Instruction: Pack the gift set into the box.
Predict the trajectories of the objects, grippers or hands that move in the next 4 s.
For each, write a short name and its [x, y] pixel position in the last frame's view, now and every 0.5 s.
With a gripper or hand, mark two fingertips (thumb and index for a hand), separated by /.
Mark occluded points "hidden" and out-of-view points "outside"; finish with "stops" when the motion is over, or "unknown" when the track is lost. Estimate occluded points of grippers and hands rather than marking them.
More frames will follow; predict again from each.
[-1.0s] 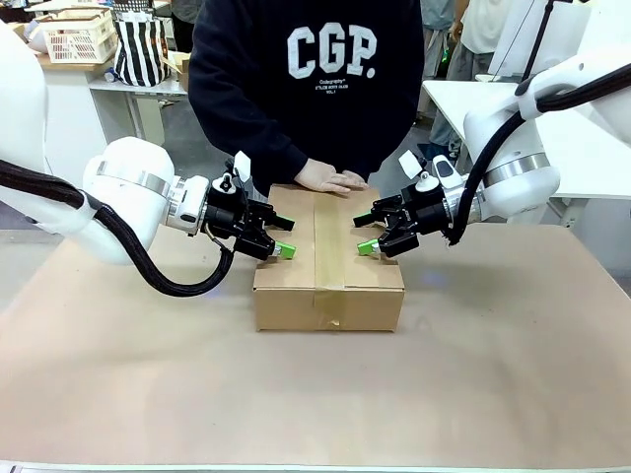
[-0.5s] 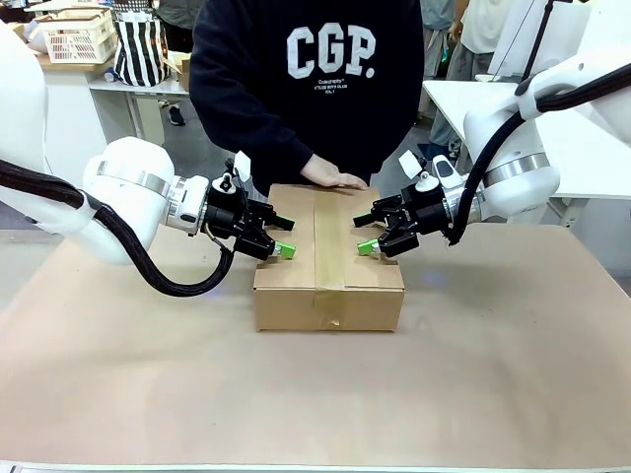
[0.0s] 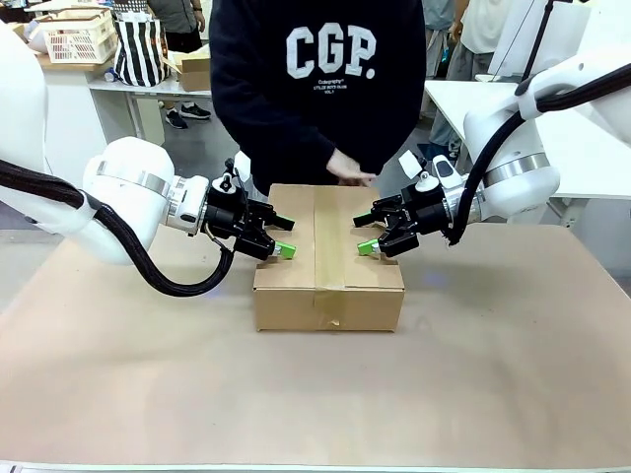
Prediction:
hand on the left: [355, 169]/[376, 176] [344, 173]/[362, 185] [332, 177]/[347, 193] [310, 185]/[320, 203] [259, 203]/[256, 217] [261, 201]/[257, 217] [252, 208]/[247, 221] [249, 211]/[245, 223] [249, 213]/[245, 225]
hand on the right: [341, 182]/[335, 197] [341, 183]/[337, 197] [341, 184]/[339, 198] [337, 184]/[340, 197] [326, 184]/[341, 194] [350, 190]/[357, 203] [389, 208]/[395, 222] [388, 216]/[395, 227] [386, 218]/[393, 229]
robot's left gripper: [296, 254]/[295, 226] [296, 254]/[295, 226] [296, 254]/[295, 226] [296, 254]/[295, 226] [296, 254]/[295, 226] [296, 254]/[295, 226] [296, 250]/[295, 224] [224, 232]/[240, 223] [99, 187]/[134, 191]
robot's right gripper: [355, 225]/[358, 249] [355, 225]/[358, 249] [355, 225]/[358, 249] [355, 225]/[358, 249] [354, 225]/[358, 249] [354, 225]/[358, 249] [355, 223]/[359, 245] [410, 206]/[419, 207] [520, 195]/[534, 187]

